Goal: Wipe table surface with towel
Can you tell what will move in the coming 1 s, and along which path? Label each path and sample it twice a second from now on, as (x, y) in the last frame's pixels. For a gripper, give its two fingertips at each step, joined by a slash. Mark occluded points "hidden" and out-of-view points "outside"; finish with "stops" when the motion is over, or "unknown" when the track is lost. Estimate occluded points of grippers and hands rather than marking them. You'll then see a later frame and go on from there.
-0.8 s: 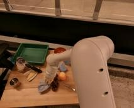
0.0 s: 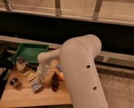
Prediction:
blue-gray towel: (37, 87) (42, 89) (41, 85)
robot's right gripper: (41, 81)/(42, 81) (45, 85)/(46, 85) (47, 81)/(47, 81)

